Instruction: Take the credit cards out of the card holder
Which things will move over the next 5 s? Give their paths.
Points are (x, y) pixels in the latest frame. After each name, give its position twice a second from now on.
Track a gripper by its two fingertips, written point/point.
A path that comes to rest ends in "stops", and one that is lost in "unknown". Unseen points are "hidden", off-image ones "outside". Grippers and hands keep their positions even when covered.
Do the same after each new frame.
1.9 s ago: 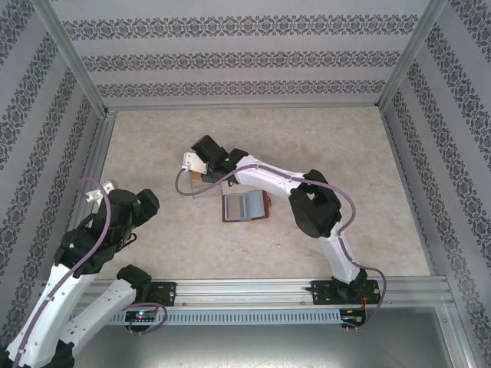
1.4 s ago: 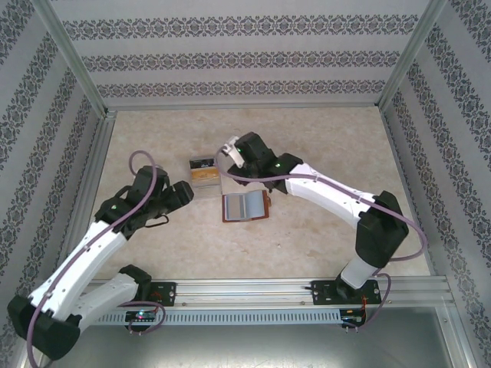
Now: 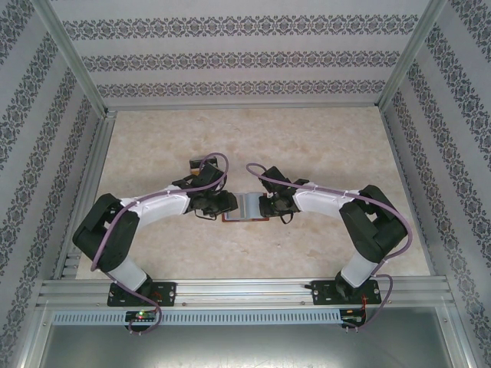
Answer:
right gripper: (264, 210)/(264, 204) (264, 210)/(264, 204) (264, 210)/(264, 204) (263, 210)/(263, 204) (263, 209)/(263, 202) (266, 205)/(266, 199) (259, 204)/(259, 198) (247, 205)/(247, 199) stops

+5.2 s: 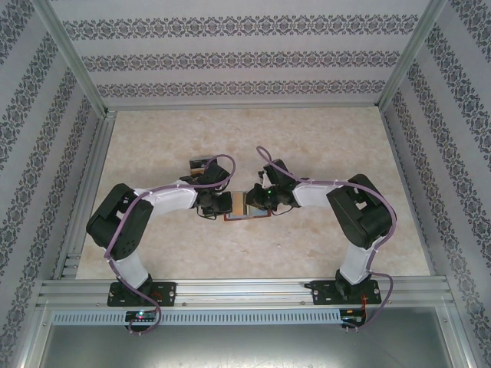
gold credit card: (240, 203) (246, 203) (260, 194) (251, 176) (220, 164) hidden hidden hidden hidden (204, 179) (204, 178)
left gripper: (228, 209)/(228, 203) (228, 209)/(228, 203) (229, 206)/(228, 201) (216, 192)/(214, 185) (178, 196)/(174, 188) (155, 207)/(151, 199) (151, 211)/(147, 203) (147, 215)/(143, 207) (145, 217)/(142, 209) (147, 218)/(143, 210) (159, 213)/(155, 206)
right gripper: (245, 203)/(246, 199) (255, 202)/(255, 198) (266, 193)/(267, 190) (255, 176)/(255, 173) (224, 165)/(224, 162) (209, 166)/(210, 163) (207, 172)/(207, 169) (205, 178)/(205, 175) (204, 181)/(204, 178) (203, 182)/(203, 176) (209, 177)/(210, 170)

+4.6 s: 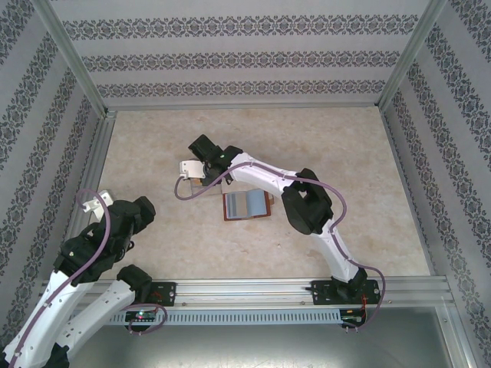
left gripper: (147, 218)/(143, 210) (162, 212)/(158, 205) (180, 206)/(176, 199) (208, 204)/(205, 197) (225, 210)/(223, 203) (232, 211)/(231, 205) (234, 210)/(233, 205) (237, 210)/(236, 204) stops
right gripper: (203, 182)/(203, 176) (211, 176)/(212, 169) (227, 174)/(227, 167) (259, 191)/(258, 184) (265, 205)/(265, 199) (264, 206)/(264, 200) (263, 206)/(263, 200) (263, 206)/(263, 200) (262, 207)/(262, 200) (262, 207)/(262, 201) (263, 203)/(263, 197)

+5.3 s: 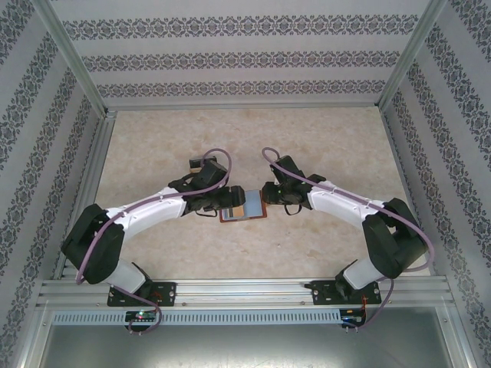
gold credit card: (236, 205) (236, 205) (236, 205) (237, 205) (239, 204) (242, 204) (246, 202) (256, 199) (262, 190) (248, 181) (226, 179)
left gripper: (236, 205)/(235, 199) (225, 211)/(225, 206) (226, 212)/(226, 206) (226, 211)/(226, 206) (227, 211)/(227, 205) (228, 210)/(228, 205) (228, 210)/(228, 205) (228, 210)/(228, 205) (226, 205)/(225, 199) (211, 200)/(209, 193) (183, 206)/(180, 199)
right gripper: (265, 199)/(265, 193) (246, 205)/(246, 198) (241, 205)/(241, 199) (241, 204)/(241, 199) (245, 203)/(245, 199) (246, 203)/(246, 199) (251, 201)/(251, 198) (262, 198)/(262, 195) (268, 190)/(267, 186) (253, 181)/(252, 178) (230, 180)/(230, 177)

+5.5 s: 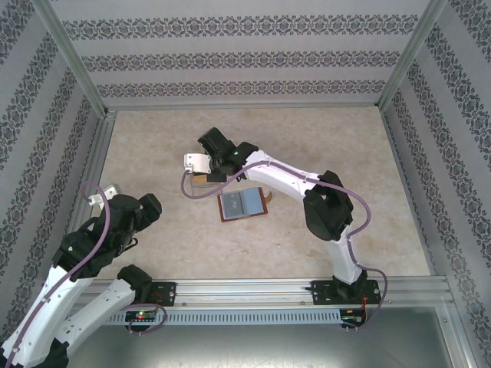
left gripper: (154, 213)/(150, 205) (154, 214)/(150, 207) (158, 214)/(154, 206) (163, 213)/(159, 205) (168, 212)/(164, 204) (188, 211)/(185, 204) (212, 211)/(210, 204) (222, 211)/(221, 204) (225, 210)/(225, 204) (228, 210)/(227, 204) (230, 209)/(230, 203)
right gripper: (208, 179)/(208, 176) (207, 181)/(207, 178) (208, 180)/(209, 176) (211, 177)/(211, 172) (213, 174)/(214, 168) (230, 187)/(231, 180) (251, 203)/(250, 197) (255, 210)/(254, 204) stops

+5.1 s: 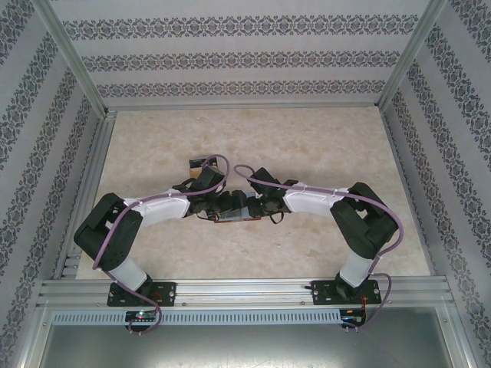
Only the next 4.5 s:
left gripper: (231, 209)/(230, 203) (234, 208)/(233, 202) (241, 205)/(240, 199) (248, 203)/(246, 197) (239, 201)/(237, 195) (217, 210)/(216, 204) (219, 212)/(219, 206) stops
right gripper: (252, 212)/(252, 205) (256, 211)/(256, 205) (264, 210)/(264, 204) (271, 209)/(271, 202) (265, 207)/(265, 200) (241, 202)/(241, 195) (239, 205)/(239, 199) stops

